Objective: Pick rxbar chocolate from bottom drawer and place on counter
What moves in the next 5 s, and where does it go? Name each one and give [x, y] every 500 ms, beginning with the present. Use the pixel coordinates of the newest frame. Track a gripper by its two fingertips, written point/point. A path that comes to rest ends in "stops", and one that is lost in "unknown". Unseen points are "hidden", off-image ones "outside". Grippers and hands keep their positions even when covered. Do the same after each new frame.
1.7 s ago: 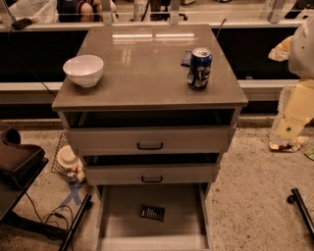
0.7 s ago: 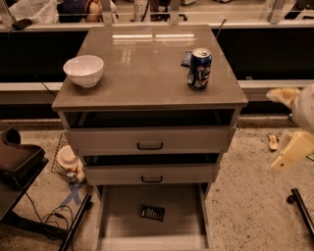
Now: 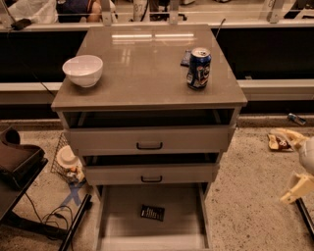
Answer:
robot gripper: [271, 131]/[282, 200] [271, 140]/[281, 212] [255, 150]/[259, 218] [233, 159]/[232, 220] [217, 166]/[212, 222] [204, 175]/[196, 225] [199, 179]/[191, 228] [194, 182]/[185, 230] [182, 190]/[173, 233] [173, 196]/[165, 237] [165, 196]/[156, 235]

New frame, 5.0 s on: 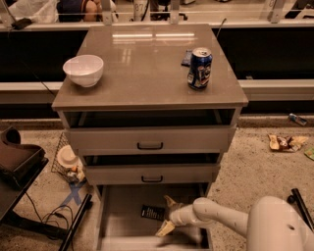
black rxbar chocolate: [153, 213] [153, 213] [153, 213] [153, 213] [153, 214] [153, 216] [153, 216] [155, 216] [162, 216] [169, 211] [174, 198]
robot gripper: [165, 196]/[156, 235] [159, 197]/[151, 235] [155, 199]/[149, 234] [153, 201]/[148, 232] [150, 205]/[147, 226] [149, 208]/[147, 222] [149, 209]/[147, 222] [151, 208]/[149, 222] [156, 207]/[155, 221] [162, 202]/[161, 217] [166, 188]/[165, 204]

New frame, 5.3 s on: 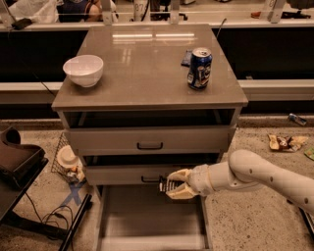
black rxbar chocolate: [178, 188] [180, 184] [191, 161] [200, 130] [201, 99] [198, 72] [194, 68] [178, 57] [162, 47] [150, 36] [146, 25]
robot gripper: [168, 177]/[167, 194] [170, 174]/[168, 190] [181, 150]/[179, 167] [192, 119]/[187, 135] [194, 86]/[187, 101] [195, 58]/[186, 73] [191, 52]/[182, 67] [174, 44]/[166, 56] [156, 35]/[150, 45] [143, 25]/[138, 34] [139, 13]/[133, 21]

